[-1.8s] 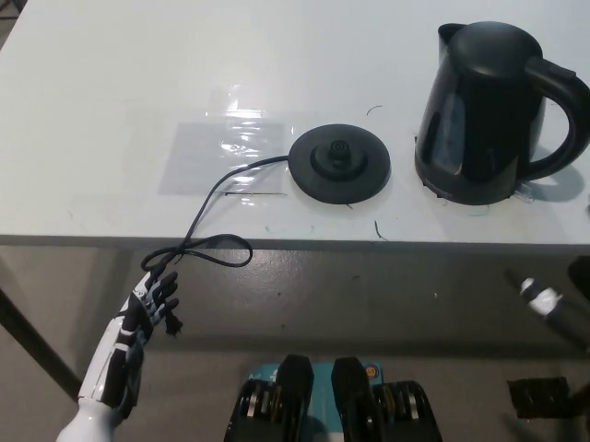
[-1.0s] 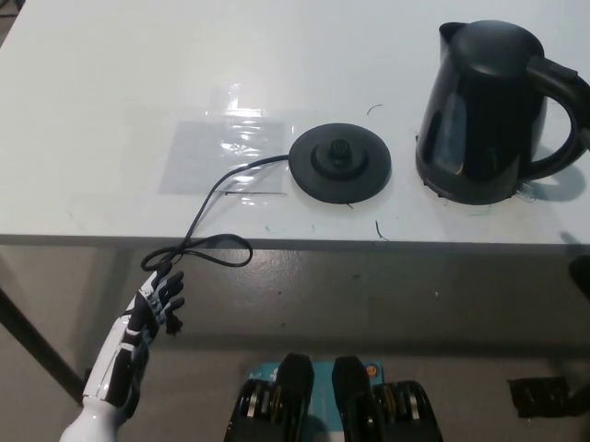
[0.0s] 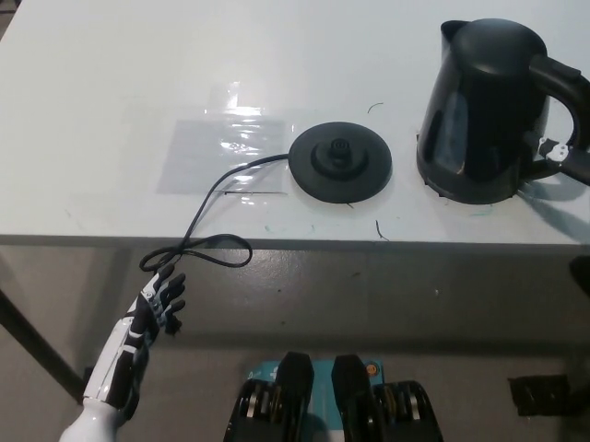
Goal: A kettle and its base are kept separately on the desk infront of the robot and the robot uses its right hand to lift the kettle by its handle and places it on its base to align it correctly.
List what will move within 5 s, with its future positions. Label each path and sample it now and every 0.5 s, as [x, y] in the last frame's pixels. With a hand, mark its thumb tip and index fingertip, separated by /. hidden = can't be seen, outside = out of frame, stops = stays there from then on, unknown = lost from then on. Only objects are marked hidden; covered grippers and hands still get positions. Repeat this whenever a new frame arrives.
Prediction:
black electric kettle: [493, 113] [493, 113] [492, 109] [493, 109] [489, 73] [459, 32] [385, 32] [335, 61] [337, 84] [348, 88] [354, 84]
right robot hand: [525, 136]/[588, 64] [525, 148]/[588, 72] [548, 101]/[588, 56] [555, 92]/[588, 55] [565, 60]/[588, 22] [543, 15]/[558, 0] [460, 7]/[461, 0] [398, 30]/[403, 0] [392, 52]/[404, 4] [403, 58]/[414, 9] [410, 57]/[421, 11]

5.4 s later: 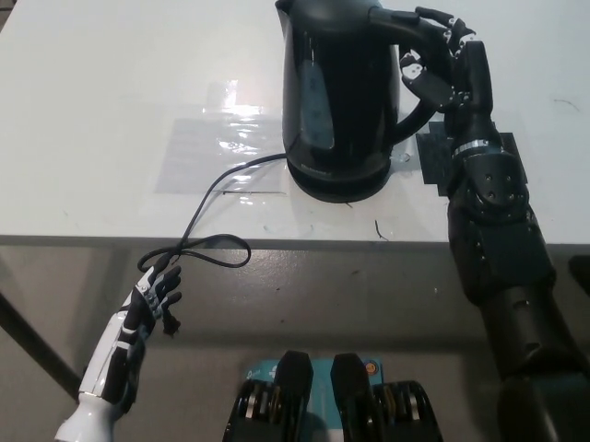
black electric kettle: [352, 81] [351, 77] [360, 90] [367, 94] [360, 88] [355, 88] [341, 99] [340, 100] [341, 99] [345, 101] [350, 103]
right robot hand: [407, 54]/[417, 10] [407, 53]/[416, 12] [419, 68]/[431, 23] [429, 75]/[442, 27] [422, 71]/[435, 33] [416, 66]/[431, 33] [395, 83]/[402, 41] [385, 91]/[420, 20] [382, 102]/[415, 23] [381, 84]/[426, 5] [437, 59]/[499, 0]

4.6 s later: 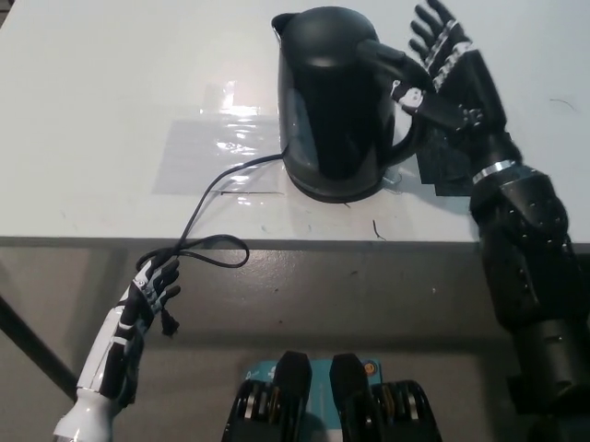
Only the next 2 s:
right robot hand: [381, 79]/[430, 0] [451, 54]/[516, 0] [514, 147]/[569, 76] [512, 271]/[580, 176] [469, 339]/[534, 234]

